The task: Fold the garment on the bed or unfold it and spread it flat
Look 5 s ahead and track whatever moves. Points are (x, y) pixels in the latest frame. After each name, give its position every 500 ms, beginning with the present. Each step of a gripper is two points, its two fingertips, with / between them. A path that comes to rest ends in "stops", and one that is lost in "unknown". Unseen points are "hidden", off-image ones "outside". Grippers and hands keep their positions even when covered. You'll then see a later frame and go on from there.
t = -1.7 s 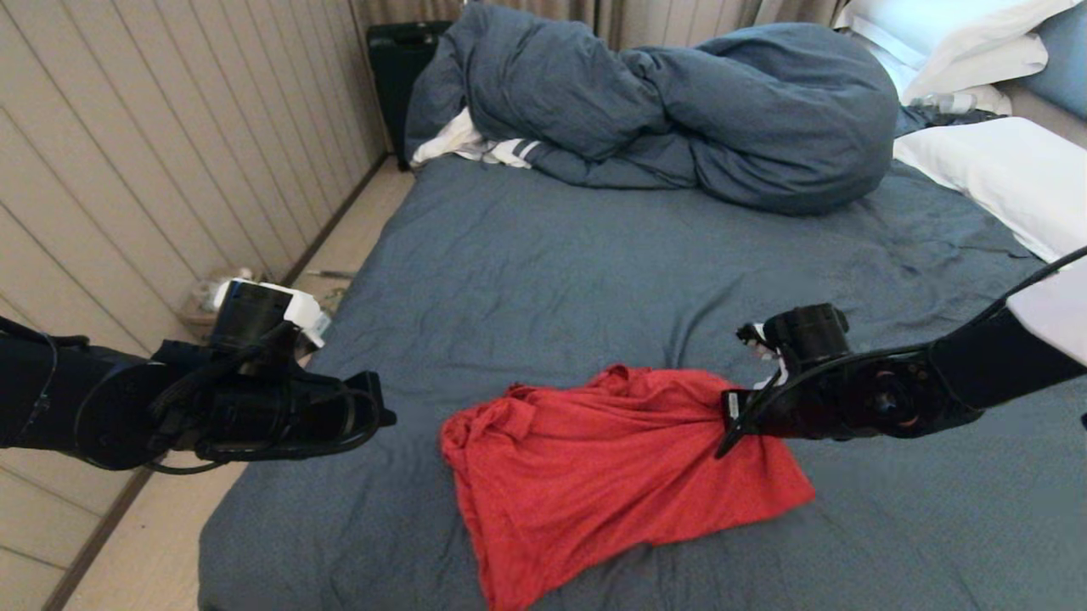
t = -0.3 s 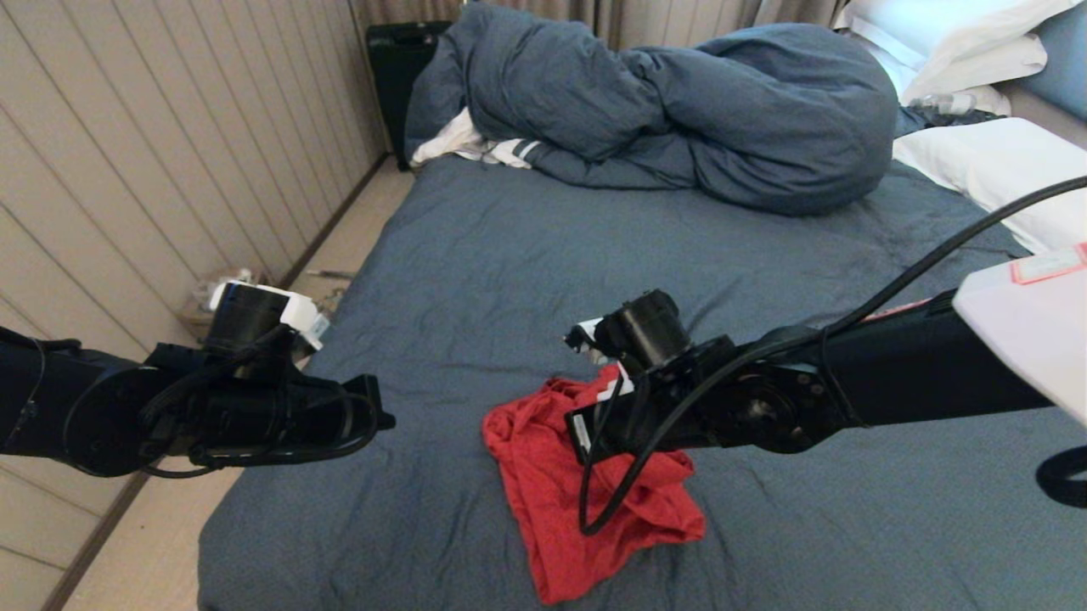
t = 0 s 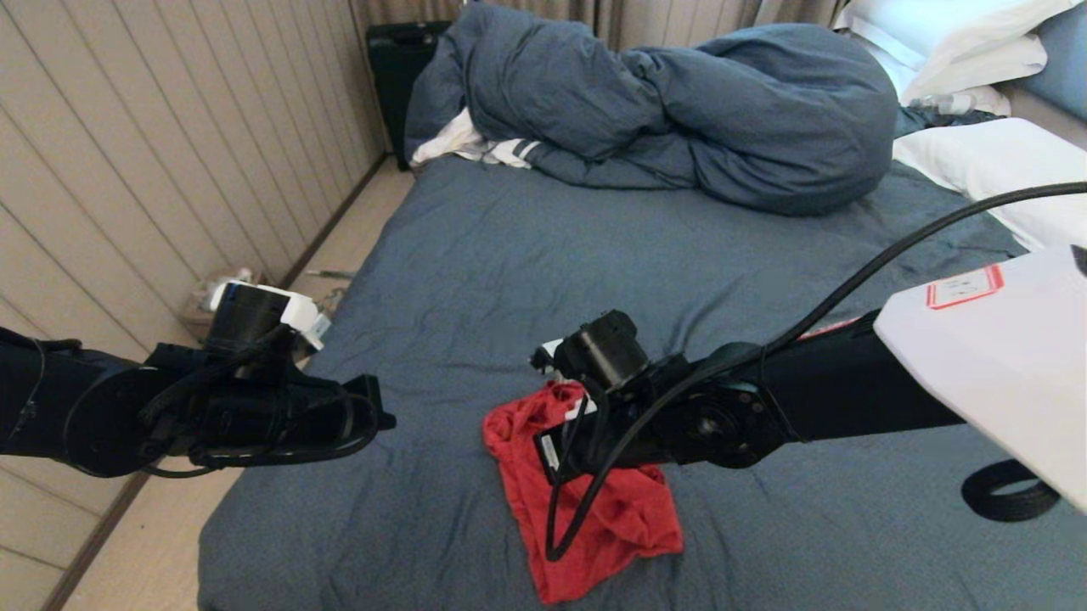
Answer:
robot's right gripper: (544, 452)/(553, 448) (525, 457)/(572, 435) (576, 407)/(599, 401) (616, 425)/(618, 425) (583, 406)/(585, 405) (552, 376)/(554, 375) (531, 357)/(533, 356) (579, 386)/(582, 386) (582, 470)/(584, 469) (560, 549)/(562, 547) (537, 525)/(539, 524)

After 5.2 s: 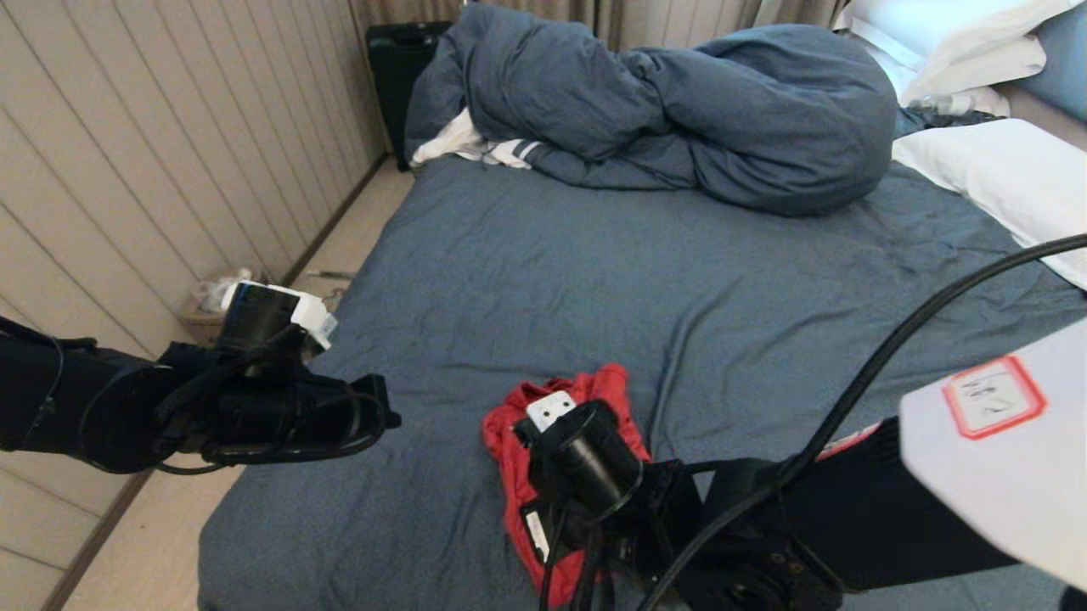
robot's left gripper: (394, 418)/(395, 418) (499, 421)/(500, 421) (559, 454)/(561, 454) (572, 462)/(574, 463) (533, 436)/(534, 436) (515, 438)/(516, 438) (508, 429)/(509, 429) (545, 466)/(546, 466) (554, 548)/(555, 548) (551, 565)/(552, 566) (540, 582)/(541, 582)
robot's right gripper: (547, 493)/(550, 491) (652, 449)/(655, 448) (649, 457)/(652, 456) (642, 490)/(645, 490) (658, 521)/(660, 521) (682, 532)/(684, 531) (691, 516)/(694, 516) (663, 422)/(665, 421) (597, 397)/(599, 397) (581, 396)/(583, 396) (587, 387)/(589, 387)

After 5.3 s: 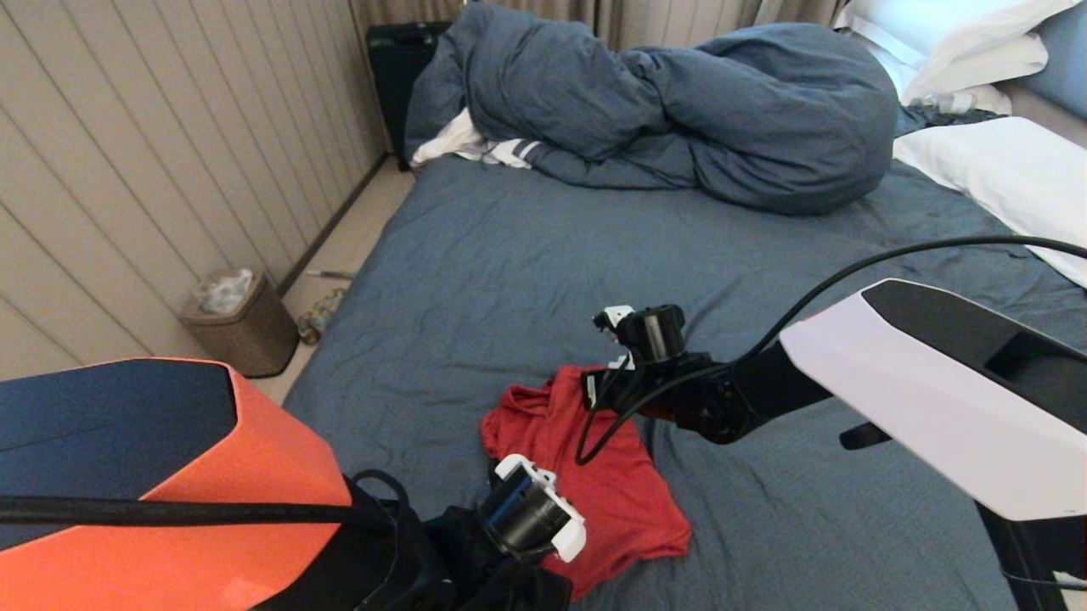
robot's left gripper: (537, 581)/(538, 582) (555, 545)/(556, 545) (577, 443)/(579, 443) (539, 413)/(540, 413) (521, 409)/(522, 409) (505, 400)/(506, 400) (434, 389)/(435, 389) (210, 428)/(212, 428) outside outside outside
robot's right gripper: (586, 379)/(588, 379) (583, 380)/(585, 379) (626, 432)/(628, 432) (644, 483)/(646, 482) (662, 504)/(663, 504) (687, 528)/(689, 528) (728, 470)/(731, 469) (882, 451)/(885, 451) (1081, 590)/(1085, 590) outside outside

